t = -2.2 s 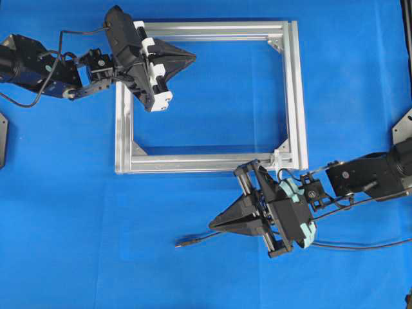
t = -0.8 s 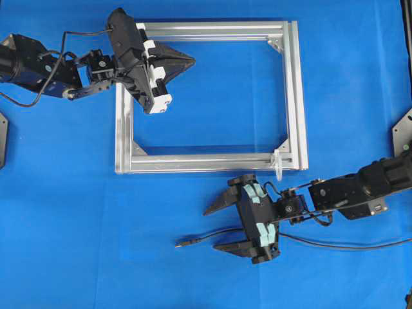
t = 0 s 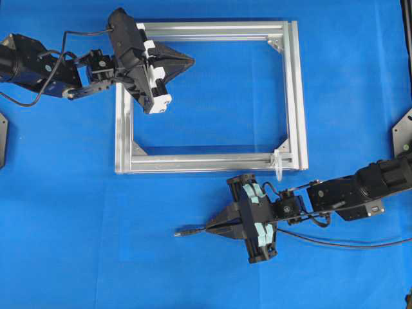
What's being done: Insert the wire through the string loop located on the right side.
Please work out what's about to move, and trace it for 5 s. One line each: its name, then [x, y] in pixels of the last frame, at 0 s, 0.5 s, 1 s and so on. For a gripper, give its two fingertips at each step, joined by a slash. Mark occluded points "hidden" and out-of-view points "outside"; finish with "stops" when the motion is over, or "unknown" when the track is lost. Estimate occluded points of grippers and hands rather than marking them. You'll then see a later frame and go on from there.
black wire with plug: [293, 235] [293, 235] [293, 234] [293, 234] [293, 234] [299, 231] [314, 221] [335, 205] [352, 189] [349, 173] [348, 165]
robot's right gripper: [203, 232]/[203, 232] [202, 235]/[202, 234] [205, 236]/[205, 235] [205, 236]/[205, 235] [206, 236]/[205, 235] [206, 236]/[206, 235] [252, 228]/[252, 227] [310, 205]/[309, 204] [326, 198]/[326, 197] [318, 175]/[318, 174] [316, 165]/[316, 164]

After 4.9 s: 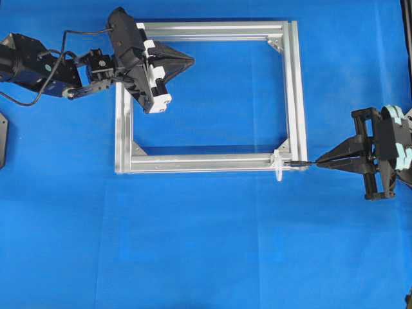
black wire with plug: [348, 165] [348, 165] [348, 165] [348, 165] [348, 165] [342, 166] [336, 167] [332, 168] stops
robot's left gripper: [189, 61]/[190, 63] [189, 61]/[190, 64] [189, 61]/[190, 64] [189, 61]/[190, 63] [190, 61]/[190, 63] [190, 60]/[191, 63] [190, 60]/[191, 63] [195, 78]/[196, 81] [199, 157]/[199, 160] [214, 162]/[214, 165] [259, 162]/[259, 165]
robot's right gripper: [316, 165]/[316, 164] [316, 164]/[316, 164] [316, 165]/[316, 164] [316, 165]/[316, 164] [316, 164]/[316, 164] [305, 165]/[305, 164] [280, 164]/[280, 163] stops

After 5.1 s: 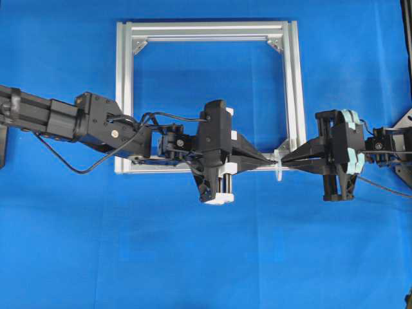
black wire with plug: [332, 168] [332, 168] [332, 168] [332, 168] [332, 168] [332, 168] [332, 167] [331, 165] [321, 167] [285, 171] [262, 168]
robot's left gripper: [263, 163]/[263, 166] [263, 149]/[263, 179] [263, 144]/[264, 185] [260, 147]/[261, 187] [260, 147]/[260, 187] [259, 148]/[260, 187] [260, 161]/[260, 167] [259, 160]/[260, 166] [241, 158]/[241, 164] [170, 152]/[170, 159] [106, 146]/[106, 152]
robot's right gripper: [280, 164]/[280, 163] [280, 164]/[280, 163] [280, 164]/[280, 163] [280, 164]/[280, 163] [280, 164]/[280, 163] [280, 164]/[280, 163] [280, 164]/[280, 163] [282, 176]/[281, 152] [283, 186]/[281, 144] stops

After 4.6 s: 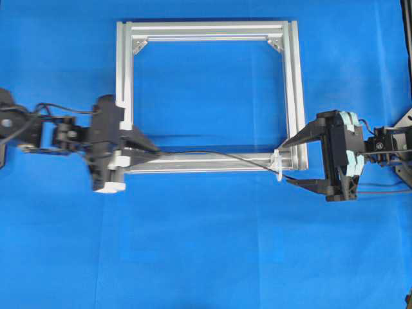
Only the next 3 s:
black wire with plug: [276, 172] [257, 167] [254, 166] stops
robot's left gripper: [152, 151]/[152, 157] [98, 146]/[98, 152] [95, 146]/[95, 156] [97, 133]/[96, 167] [96, 120]/[93, 157] stops
robot's right gripper: [284, 186]/[282, 144] [284, 186]/[282, 144] [284, 186]/[282, 144] [285, 186]/[282, 144] [295, 176]/[291, 130] stops

